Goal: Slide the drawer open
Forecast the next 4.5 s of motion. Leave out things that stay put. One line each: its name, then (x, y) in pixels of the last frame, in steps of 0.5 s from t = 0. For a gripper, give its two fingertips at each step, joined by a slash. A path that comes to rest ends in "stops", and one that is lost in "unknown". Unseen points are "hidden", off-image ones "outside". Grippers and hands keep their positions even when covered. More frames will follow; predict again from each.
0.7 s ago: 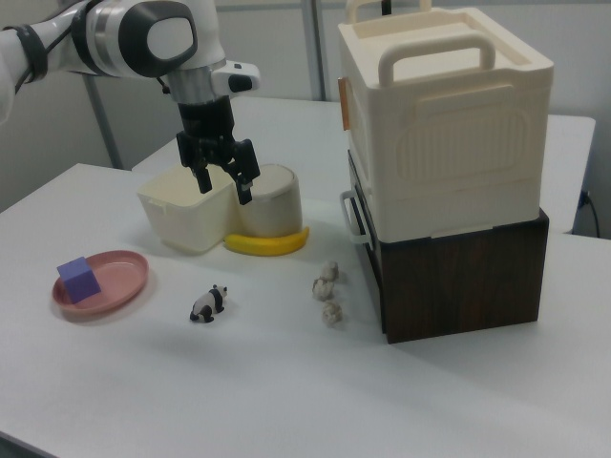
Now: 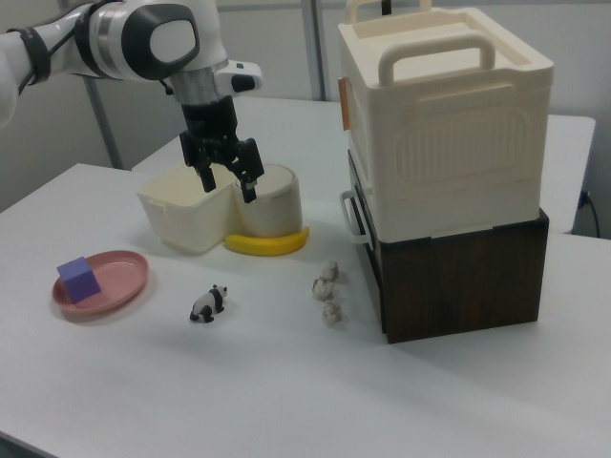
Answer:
wooden drawer with white handle: (363, 218) (363, 218) (363, 218) (363, 218) (363, 218) (362, 219) (358, 223) (353, 226) (348, 228) (344, 229)
robot gripper: (209, 190)/(249, 200) (217, 194)/(256, 205) (233, 200)/(271, 208) (265, 208)/(302, 210) (298, 217)/(333, 211) (322, 222)/(351, 213) (321, 222)/(337, 216) (288, 216)/(306, 214) (235, 207)/(264, 209) (186, 198)/(226, 204)

